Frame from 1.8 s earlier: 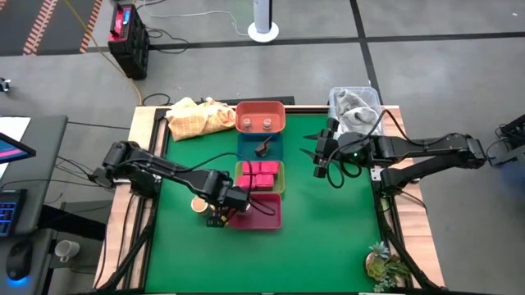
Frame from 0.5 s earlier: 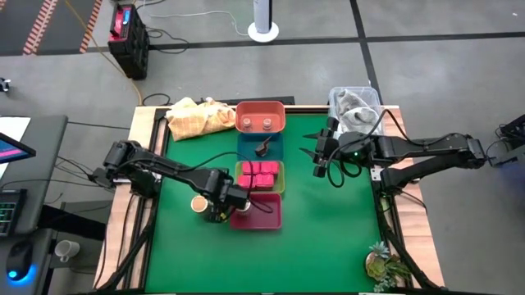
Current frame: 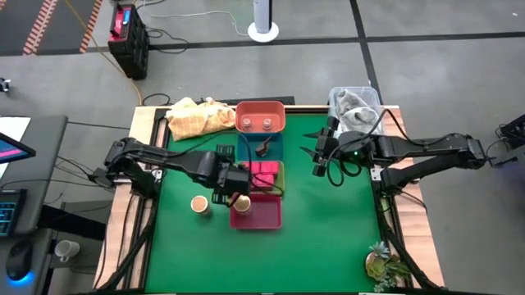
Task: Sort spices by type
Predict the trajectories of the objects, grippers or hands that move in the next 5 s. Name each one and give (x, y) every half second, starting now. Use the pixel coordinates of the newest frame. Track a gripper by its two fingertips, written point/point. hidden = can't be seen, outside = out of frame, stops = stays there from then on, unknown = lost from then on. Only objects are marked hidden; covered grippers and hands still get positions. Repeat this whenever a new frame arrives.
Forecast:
white-lidded spice jar: (201, 206) (201, 206) (201, 206) (201, 206) (201, 206) (201, 206) (201, 206) hidden hidden hidden (267, 206)
robot's left gripper: (230, 164)/(228, 180) (264, 180)/(261, 197) (260, 192)/(255, 207) (256, 197)/(251, 212) (258, 194)/(252, 211) (248, 184)/(243, 203) (218, 190)/(215, 210) (202, 196)/(202, 214) (202, 202)/(202, 217) (213, 209)/(211, 224) (261, 198)/(259, 214)

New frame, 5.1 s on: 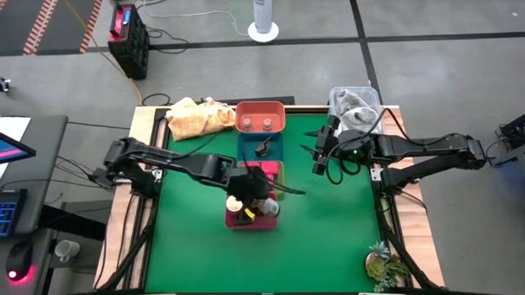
robot's left gripper: (266, 197)/(263, 214) (269, 202)/(261, 216) (267, 200)/(256, 215) (269, 198)/(259, 216) (266, 194)/(258, 212) (250, 178)/(247, 198) (224, 170)/(225, 189) (216, 165)/(220, 181) (211, 164)/(216, 180) (204, 162)/(209, 178) (207, 173)/(207, 190)
robot's right gripper: (300, 145)/(304, 134) (302, 143)/(306, 132) (302, 143)/(306, 132) (308, 145)/(312, 133) (343, 137)/(347, 126) (356, 141)/(360, 129) (349, 146)/(351, 136) (346, 149)/(347, 139) (342, 153)/(344, 143) (360, 145)/(360, 136) (348, 151)/(350, 142)

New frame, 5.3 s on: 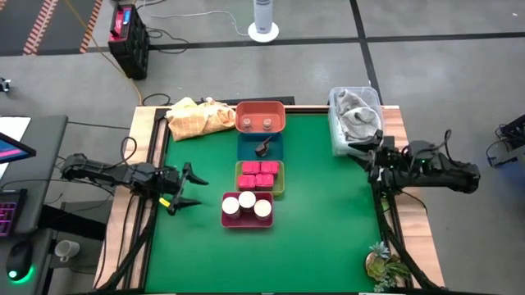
robot's left gripper: (209, 186)/(204, 203) (209, 175)/(207, 193) stops
robot's right gripper: (346, 154)/(348, 145) (334, 158)/(336, 149) (328, 165)/(329, 157) stops

